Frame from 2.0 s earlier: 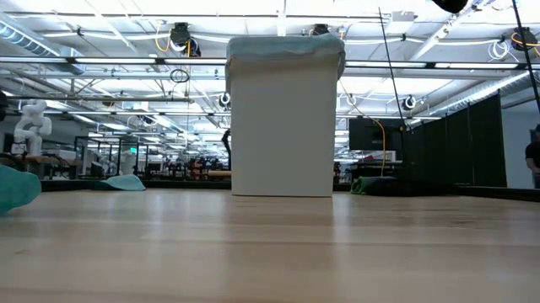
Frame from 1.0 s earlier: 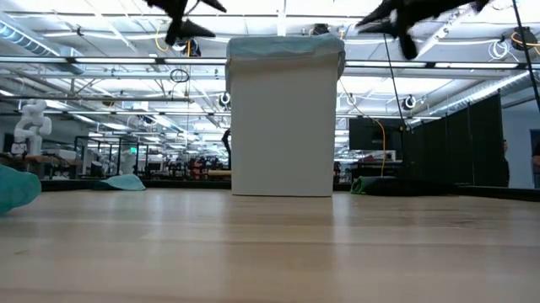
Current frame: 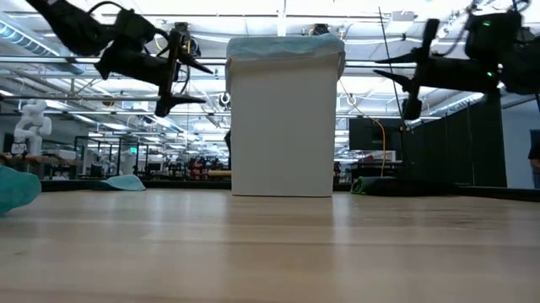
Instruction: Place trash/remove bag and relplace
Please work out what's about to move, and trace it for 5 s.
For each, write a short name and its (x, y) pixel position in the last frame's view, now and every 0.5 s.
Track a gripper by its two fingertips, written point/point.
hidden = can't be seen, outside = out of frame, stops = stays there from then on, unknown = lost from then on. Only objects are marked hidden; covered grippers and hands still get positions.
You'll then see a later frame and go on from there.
light blue trash bag: (285, 91) (285, 91) (285, 91) (285, 91) (286, 90) (287, 89) (285, 89) (283, 90) (280, 92) (281, 82) (281, 80)
robot's left gripper: (207, 100)/(213, 72) (210, 98)/(214, 70) (215, 96)/(218, 67) (221, 89)/(224, 59) (232, 82)/(232, 54) (231, 55)/(231, 54) (233, 15)/(233, 15) (233, 65)/(233, 65) (227, 98)/(227, 98) (233, 83)/(233, 83) (232, 81)/(232, 81)
robot's right gripper: (374, 68)/(373, 74) (366, 65)/(365, 71) (359, 67)/(358, 73) (359, 63)/(358, 69) (359, 64)/(358, 70) (359, 64)/(358, 70) (357, 72)/(357, 78) (348, 92)/(348, 92) (332, 87)/(332, 87) (333, 80)/(333, 80) (332, 76)/(332, 76)

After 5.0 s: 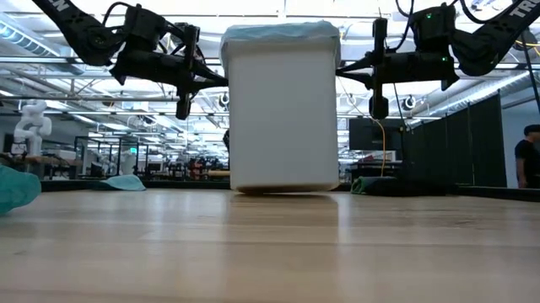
robot's left gripper: (232, 81)/(232, 81) (213, 85)/(213, 85) (215, 85)/(218, 70) (216, 85)/(219, 69) (215, 85)/(219, 69) (215, 85)/(219, 70) (215, 86)/(219, 70) (207, 82)/(207, 65) (210, 75)/(209, 58) (217, 76)/(216, 58) (223, 75)/(222, 58)
robot's right gripper: (332, 76)/(332, 76) (369, 83)/(368, 92) (345, 65)/(343, 81) (337, 64)/(336, 69) (344, 43)/(344, 43) (318, 28)/(318, 28) (317, 23)/(317, 23) (317, 23)/(317, 23) (318, 18)/(318, 18) stops

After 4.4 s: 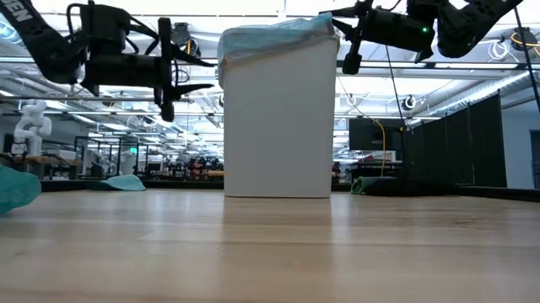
light blue trash bag: (278, 80) (278, 80) (278, 79) (277, 77) (278, 74) (279, 72) (278, 72) (278, 72) (278, 72) (278, 71) (278, 67)
robot's left gripper: (215, 83)/(215, 66) (223, 77)/(222, 60) (222, 70)/(222, 64) (217, 42)/(217, 42) outside outside outside outside (192, 37)/(196, 21) (214, 50)/(221, 23) (223, 6)/(223, 5)
robot's right gripper: (319, 18)/(319, 18) (319, 17)/(319, 17) (319, 17)/(319, 17) (319, 16)/(319, 16) (318, 3)/(318, 3) outside stops

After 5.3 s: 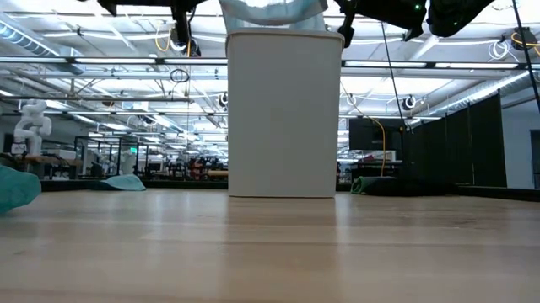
light blue trash bag: (278, 61) (280, 62) (279, 66) (277, 68) (275, 70) (274, 71) (274, 71) (274, 71) (277, 70) (281, 69) (285, 69)
robot's left gripper: outside outside outside outside outside (192, 3)/outside (155, 47)/(160, 34) (196, 51)/(196, 51) (240, 77)/(240, 77) (235, 88)/(235, 88) (233, 88)/(233, 88)
robot's right gripper: outside outside outside/(314, 1) outside outside/(328, 6) (341, 2)/(336, 23) (346, 77)/(347, 86) (333, 114)/(333, 114) (308, 103)/(308, 103) (321, 96)/(321, 96) (324, 84)/(324, 84)

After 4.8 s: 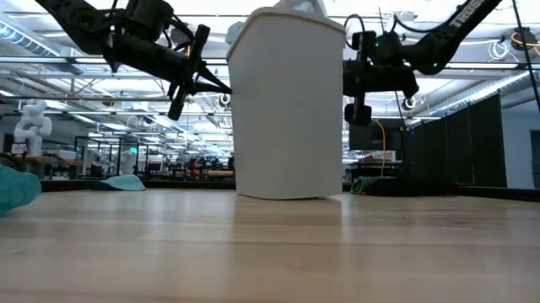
white trash bin: (288, 106) (292, 106) (296, 105) stops
light blue trash bag: (283, 69) (288, 69) (292, 68) (295, 68) (295, 68) (295, 68) (295, 68) (295, 68) (295, 61) (294, 52) (292, 48)
robot's left gripper: (233, 89)/(233, 89) (235, 76)/(235, 76) (219, 40)/(219, 40) (221, 32)/(221, 19) (232, 37)/(234, 19) (234, 38)/(235, 20) (235, 34)/(236, 21) (240, 26)/(240, 26) outside outside outside
robot's right gripper: (323, 83)/(323, 83) (332, 89)/(332, 89) (346, 66)/(346, 66) (346, 60)/(346, 60) (346, 59)/(346, 60) (346, 59)/(346, 60) (346, 59)/(346, 60) (346, 60)/(346, 60) (349, 21)/(349, 22) (357, 7)/(357, 7) outside/(359, 6)

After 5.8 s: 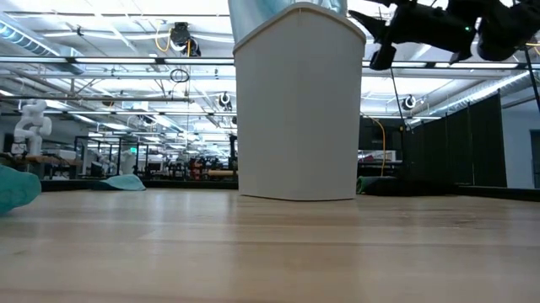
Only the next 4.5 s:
white trash bin: (299, 105) (298, 105) (290, 104) (279, 104) stops
light blue trash bag: (290, 46) (288, 45) (281, 44) (275, 41) (276, 34) (278, 27) (280, 20) (280, 14) (280, 10) (281, 9)
robot's right gripper: (353, 2)/(348, 15) outside/(341, 13) outside/(330, 2) outside outside outside outside outside outside outside

